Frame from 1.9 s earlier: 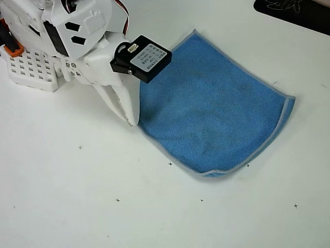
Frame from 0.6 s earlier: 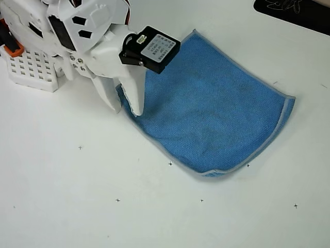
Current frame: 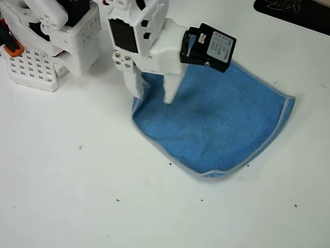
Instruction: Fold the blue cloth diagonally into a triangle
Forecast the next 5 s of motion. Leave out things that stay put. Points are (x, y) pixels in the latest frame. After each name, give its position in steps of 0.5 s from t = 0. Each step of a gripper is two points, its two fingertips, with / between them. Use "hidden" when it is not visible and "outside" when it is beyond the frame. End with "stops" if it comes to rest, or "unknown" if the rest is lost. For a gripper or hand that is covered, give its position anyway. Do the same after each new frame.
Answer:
gripper: (167, 104)/(144, 99) (194, 101)/(168, 96) (249, 95)/(221, 93) (283, 95)/(255, 95) (298, 100)/(271, 99) (313, 97)/(286, 98) (307, 95)/(281, 95) (302, 99)/(276, 98) (300, 100)/(283, 100) (299, 102)/(288, 101) (294, 106)/(294, 106)

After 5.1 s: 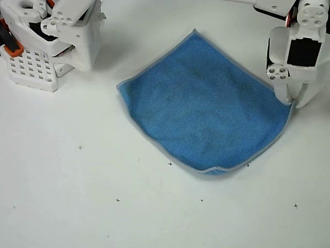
blue cloth: (204, 105) (203, 105) (201, 107) (199, 107) (193, 107) (186, 107) (179, 105) (176, 103) stops
gripper: (294, 105)/(294, 105) (288, 104)/(288, 104) (269, 105)/(269, 105) (267, 97)/(267, 97) (222, 97)/(222, 97) (182, 94)/(182, 94) (154, 84)/(154, 84) (139, 77)/(139, 77) (152, 90)/(138, 85) (143, 102)/(129, 97) (139, 111)/(126, 107)

